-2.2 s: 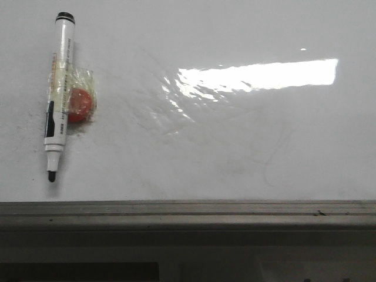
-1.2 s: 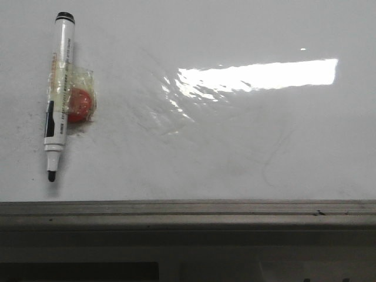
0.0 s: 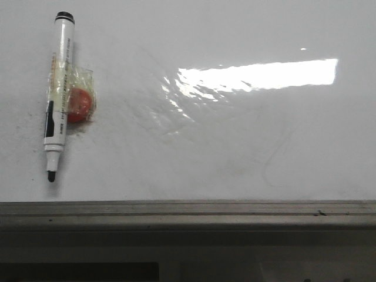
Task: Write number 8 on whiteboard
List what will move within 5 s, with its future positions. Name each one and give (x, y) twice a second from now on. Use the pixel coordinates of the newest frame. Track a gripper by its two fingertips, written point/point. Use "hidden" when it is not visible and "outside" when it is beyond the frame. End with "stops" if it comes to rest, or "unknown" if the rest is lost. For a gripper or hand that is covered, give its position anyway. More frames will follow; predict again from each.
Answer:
white marker with taped red magnet: (60, 96) (60, 96) (60, 96) (60, 96) (60, 96) (62, 96) (83, 88) (128, 69) (169, 60) (174, 63) (184, 51)
left gripper: outside outside outside outside outside (68, 115)/(52, 118) (95, 123)/(79, 117) (127, 118)/(113, 106) (159, 117)/(143, 94) (161, 123)/(142, 94) (165, 128)/(137, 87)
right gripper: outside outside outside outside outside outside outside outside (239, 30)/(277, 39) (183, 15)/(216, 23) (189, 18)/(217, 23)

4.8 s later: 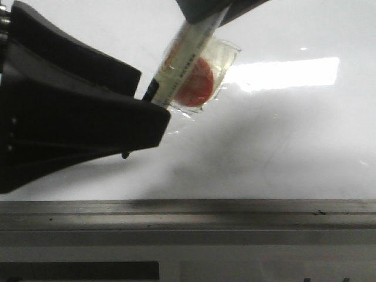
white marker with taped red magnet: (182, 65) (189, 26) (202, 10) (272, 19) (248, 0) (222, 3) (201, 53) (193, 56) (149, 32) (72, 41) (60, 79)
left gripper: (165, 128)/(137, 87) outside outside outside outside outside (158, 74)/(129, 55) (188, 110)/(169, 97) (155, 80)/(137, 73) (85, 76)/(64, 80) (75, 108)/(55, 118)
right gripper: (189, 18)/(217, 23) outside outside outside outside outside (206, 6)/(232, 13) (197, 9)/(227, 19) (173, 8)/(243, 26) (175, 5)/(239, 22) (180, 11)/(242, 27)

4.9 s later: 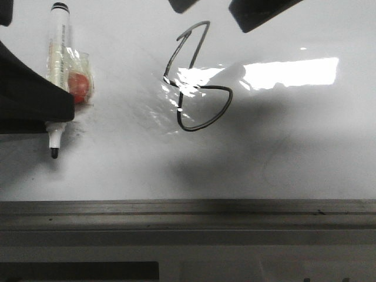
right gripper: (177, 8)/(240, 25) (186, 19)/(247, 33) outside outside outside outside outside outside outside outside outside

